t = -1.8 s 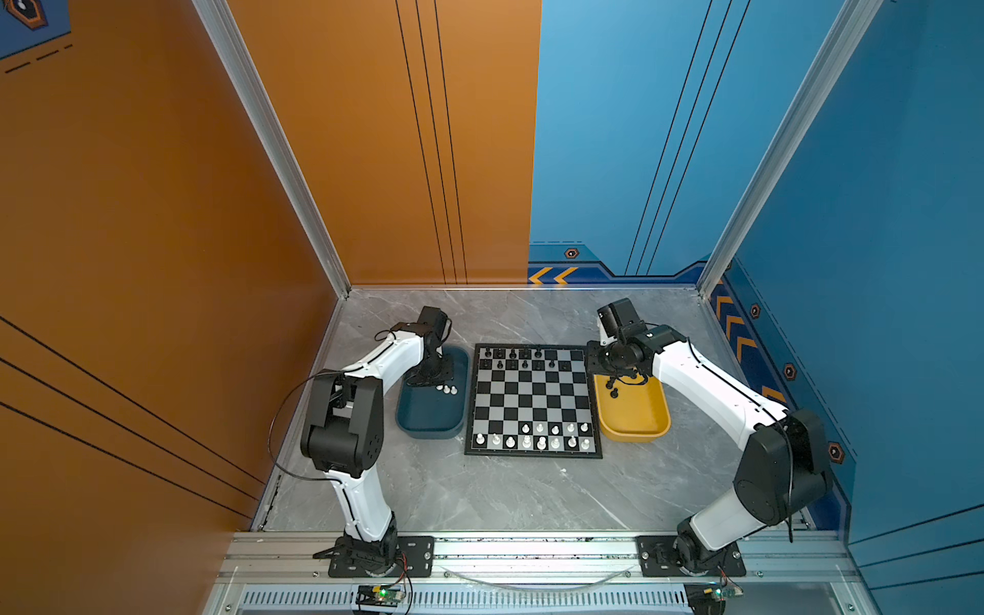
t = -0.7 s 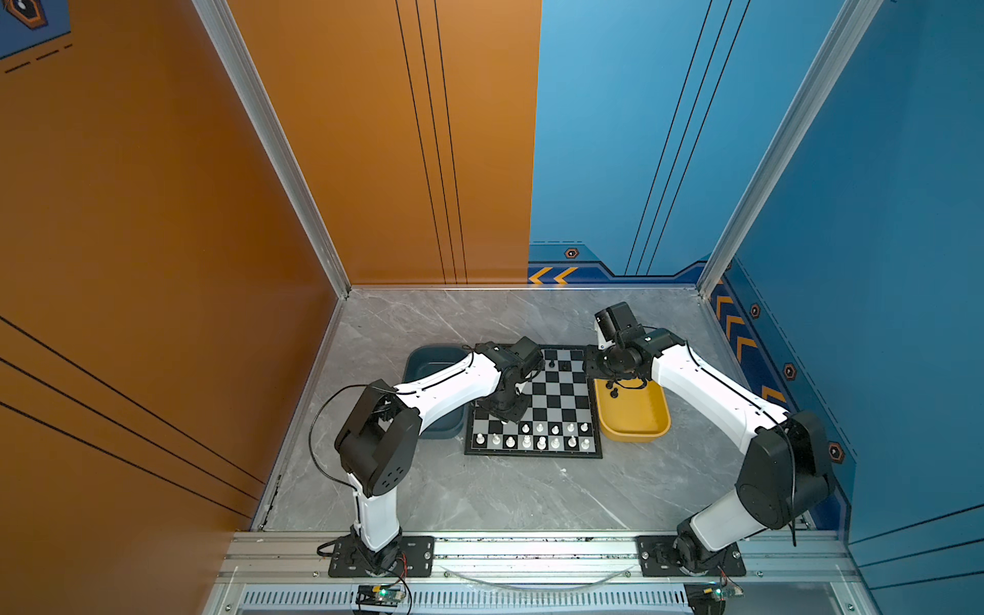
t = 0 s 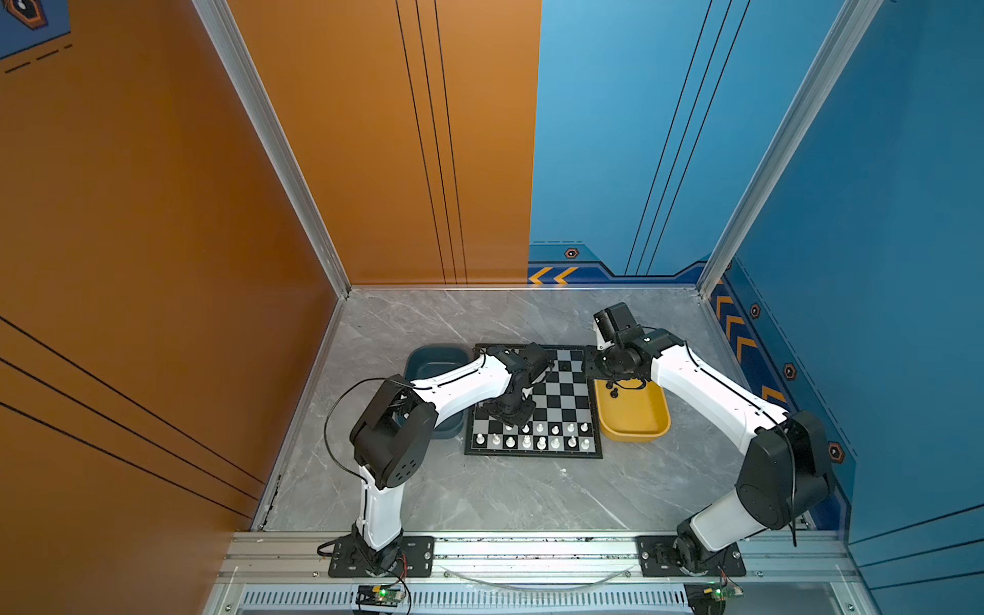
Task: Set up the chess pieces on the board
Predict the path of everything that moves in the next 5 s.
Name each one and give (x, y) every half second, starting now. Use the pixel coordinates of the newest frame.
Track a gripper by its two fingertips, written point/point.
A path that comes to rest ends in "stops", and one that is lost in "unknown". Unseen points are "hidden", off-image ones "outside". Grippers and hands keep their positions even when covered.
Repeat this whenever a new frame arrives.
robot's left gripper: (510, 423)/(512, 424) (510, 424)/(513, 426) (509, 424)/(515, 427) (503, 396)/(512, 399) (466, 353)/(476, 354) (455, 340)/(465, 340) stops
robot's right gripper: (583, 368)/(594, 369) (583, 368)/(594, 370) (583, 369)/(594, 370) (597, 360)/(610, 362) (619, 359)/(632, 362) (616, 369)/(628, 371) (612, 374)/(622, 376) stops

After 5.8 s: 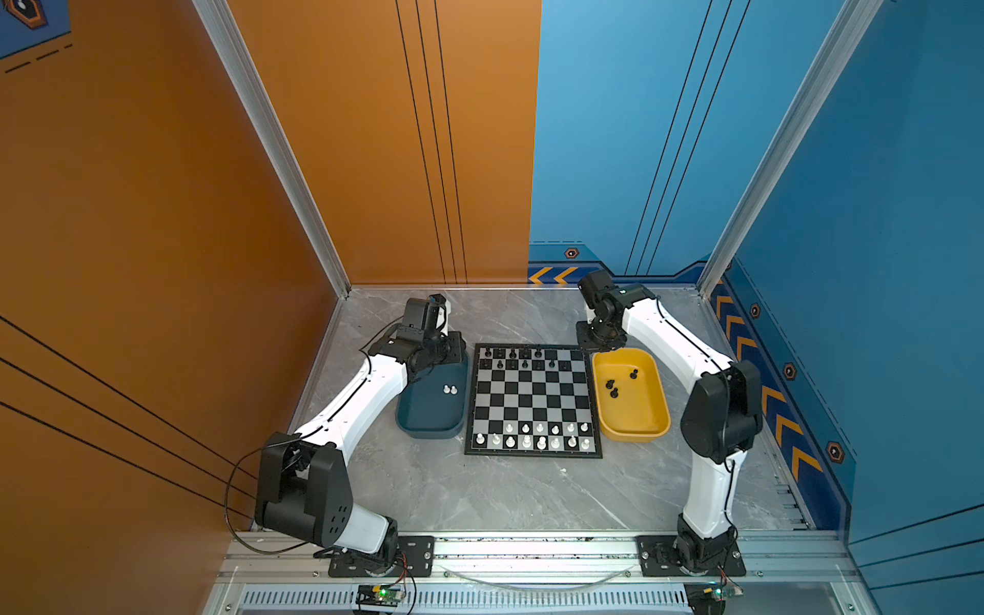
robot's right gripper: (590, 348)/(592, 348) (579, 357)/(581, 357) (579, 360)/(580, 360) (578, 362)/(580, 362) (573, 362)/(583, 362) (597, 332)/(609, 332) (620, 376)/(633, 376) (612, 385)/(624, 385) stops

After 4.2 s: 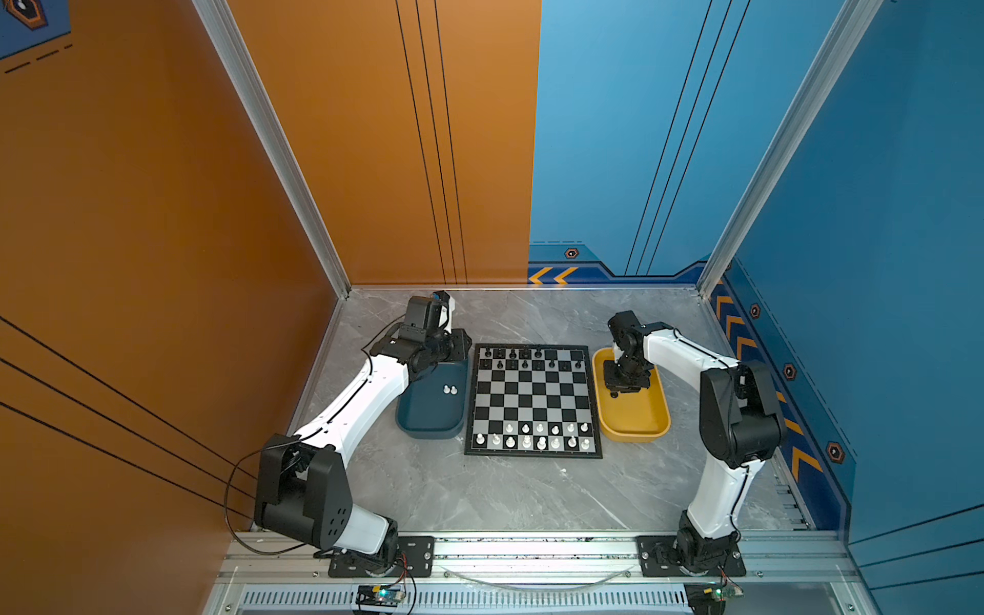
black chess piece: (615, 394) (617, 388) (618, 384) hidden (552, 352) stops
robot's right gripper: (612, 390)/(621, 391) (614, 391)/(617, 391) (616, 369)/(618, 369) (571, 339)/(574, 339) (553, 348)/(556, 348) (552, 348)/(554, 348) (550, 351)/(553, 351) (546, 352)/(557, 350) (576, 326)/(589, 324) (618, 367)/(632, 368) (607, 373)/(622, 375)

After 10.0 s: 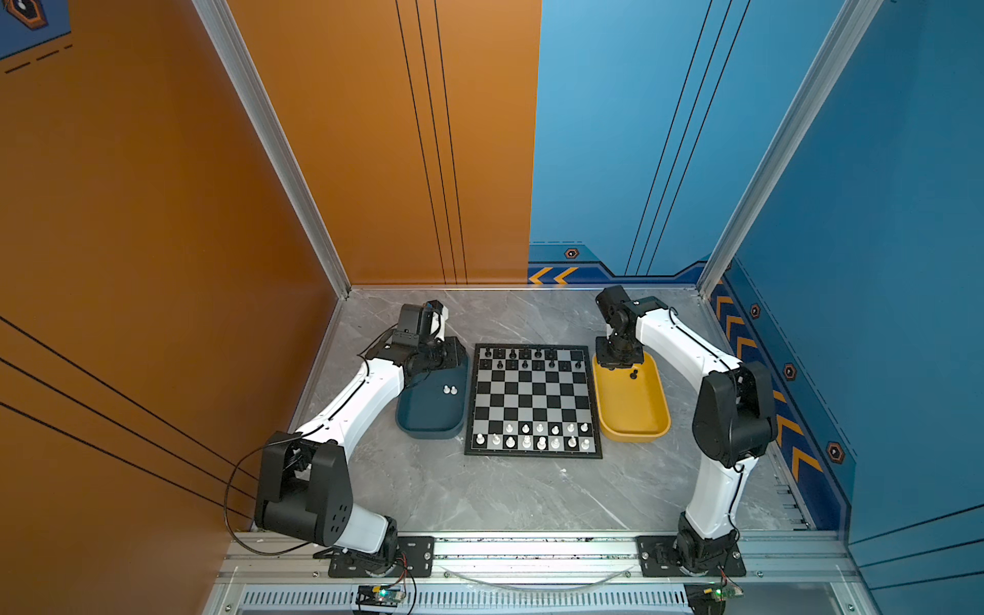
robot's left gripper: (453, 353)/(465, 351) (454, 353)/(465, 351) (453, 353)/(464, 352) (453, 355)/(464, 353) (454, 357)/(465, 355) (454, 357)/(465, 356) (453, 357)/(464, 356) (453, 358)/(464, 356) (453, 358)/(464, 356) (450, 361)/(461, 359) (437, 375)/(450, 373)
robot's right gripper: (609, 366)/(615, 366) (596, 344)/(602, 344) (574, 343)/(579, 342) (566, 350)/(571, 349) (568, 351)/(573, 350) (565, 354)/(570, 354) (564, 353)/(569, 353) (562, 355)/(570, 355) (559, 355)/(572, 355) (580, 326)/(595, 326) (611, 348)/(625, 349)

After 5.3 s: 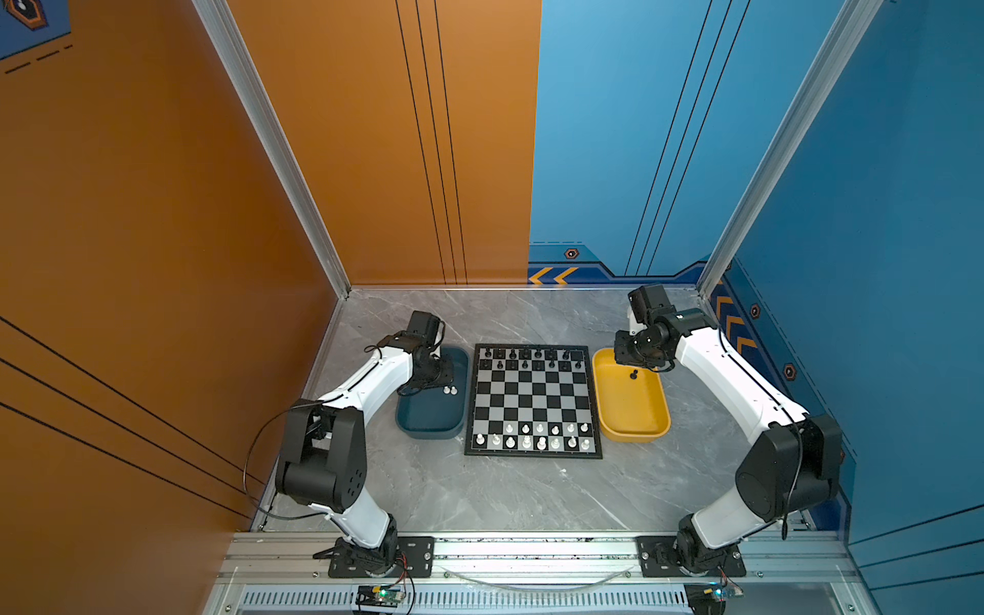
robot's left gripper: (438, 381)/(450, 379) (438, 393)/(449, 391) (440, 390)/(450, 388) (443, 391)/(447, 390) (443, 389)/(445, 389) (463, 384)/(466, 384) (489, 408)/(491, 409) (496, 419)/(498, 420) (496, 425)/(498, 426) stops
robot's right gripper: (616, 356)/(630, 358) (615, 356)/(628, 359) (616, 358)/(628, 360) (616, 359)/(628, 361) (616, 360)/(626, 362) (615, 367)/(624, 369) (608, 370)/(618, 372) stops

